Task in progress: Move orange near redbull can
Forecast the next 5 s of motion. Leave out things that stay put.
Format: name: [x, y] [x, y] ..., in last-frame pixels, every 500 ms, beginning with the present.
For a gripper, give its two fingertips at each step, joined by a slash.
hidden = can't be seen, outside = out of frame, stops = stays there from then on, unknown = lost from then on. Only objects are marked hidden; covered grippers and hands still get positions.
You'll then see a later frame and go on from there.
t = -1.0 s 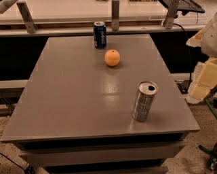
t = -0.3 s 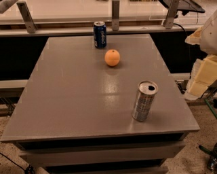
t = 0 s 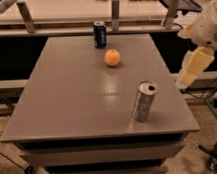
orange: [112, 58] [112, 58] [112, 58] [112, 58] [112, 58] [112, 58] [112, 58] [112, 58] [112, 58] [113, 58] [123, 59]
robot gripper: [179, 86]/[179, 34] [157, 72]/[160, 28] [143, 67]/[148, 28] [133, 66]/[140, 31] [123, 65]/[131, 34] [118, 64]/[126, 36] [112, 64]/[120, 38] [108, 64]/[116, 41] [107, 67]/[115, 47] [110, 63]/[114, 51] [120, 63]/[124, 50]

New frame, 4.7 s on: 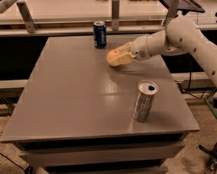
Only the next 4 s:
orange: [115, 58] [127, 59] [139, 65] [150, 76] [151, 85] [150, 90] [150, 92] [152, 93] [153, 94]
robot gripper: [111, 63]/[116, 50] [124, 64]/[128, 51] [137, 71]/[140, 56] [149, 83]/[149, 66] [151, 93]/[148, 75] [150, 100]/[146, 80] [151, 102]/[147, 81] [155, 106]/[149, 78] [164, 114]/[151, 70]

